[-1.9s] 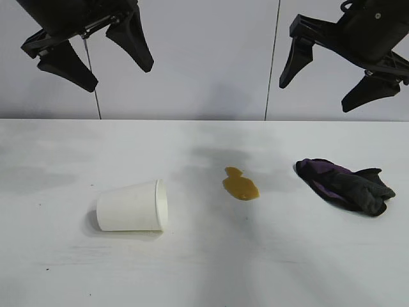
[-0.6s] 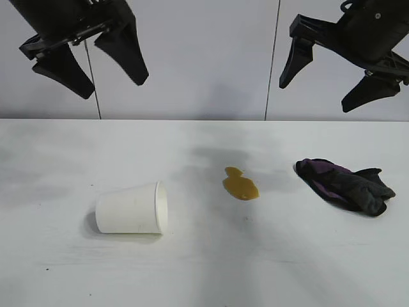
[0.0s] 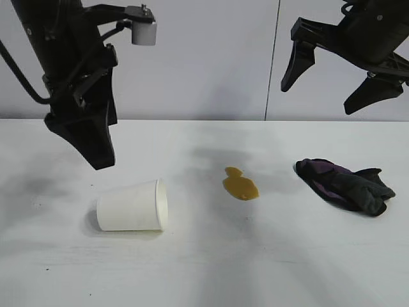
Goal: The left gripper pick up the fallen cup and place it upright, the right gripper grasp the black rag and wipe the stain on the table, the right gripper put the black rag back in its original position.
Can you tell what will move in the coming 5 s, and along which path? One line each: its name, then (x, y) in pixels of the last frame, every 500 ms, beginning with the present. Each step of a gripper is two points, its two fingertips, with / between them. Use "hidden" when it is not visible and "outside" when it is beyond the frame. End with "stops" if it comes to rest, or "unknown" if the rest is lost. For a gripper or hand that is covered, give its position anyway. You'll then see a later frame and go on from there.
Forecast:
white paper cup: (133, 206) (132, 209) (132, 209) (133, 209) (133, 208) (133, 207) (152, 172) (144, 107) (137, 132) (140, 147) (141, 163)
robot's left gripper: (113, 144)/(107, 171) (127, 168)/(130, 200) (155, 192)/(153, 228) (160, 206)/(159, 242) (157, 224)/(156, 261) (160, 225)/(160, 252) (183, 182)/(189, 205) (174, 96)/(179, 110) (162, 138)/(164, 152) (165, 135)/(167, 152) (165, 153)/(167, 169)

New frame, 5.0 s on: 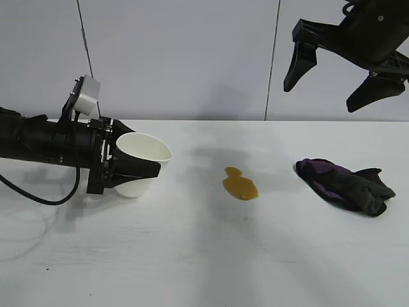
white paper cup: (141, 164) (138, 169) (130, 173) stops
robot's left gripper: (165, 154)/(167, 170) (165, 158)/(167, 175) (164, 142)/(168, 161) (162, 109)/(168, 117) (126, 92)/(149, 81) (101, 96)/(135, 81) (108, 95)/(142, 77) (108, 94)/(142, 77) (108, 95)/(142, 77) (108, 95)/(142, 77) (108, 98)/(142, 80)
robot's right gripper: (299, 98)/(340, 110) (299, 98)/(340, 110) (299, 98)/(340, 110) (299, 98)/(340, 110) (299, 99)/(340, 111) (300, 102)/(341, 114) (300, 101)/(341, 113) (302, 106)/(344, 117) (326, 163)/(369, 165) (350, 178)/(390, 178) (355, 200)/(360, 200)

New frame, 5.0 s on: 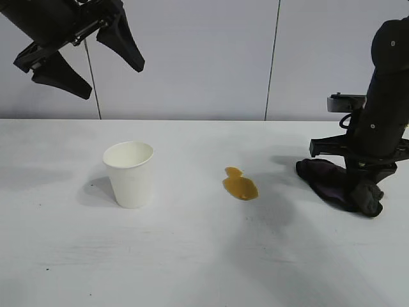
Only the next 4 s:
black rag: (342, 187) (310, 159) (239, 172) (228, 183) (285, 175) (256, 182) (267, 184) (309, 189) (343, 193)
robot's right gripper: (355, 200)/(361, 200) (313, 160)/(317, 161) (232, 163)/(236, 164) (231, 193)/(235, 193) (293, 181)/(296, 181) (274, 180)/(277, 180) (263, 194)/(266, 194) (361, 202)/(364, 202) (338, 189)/(378, 194)

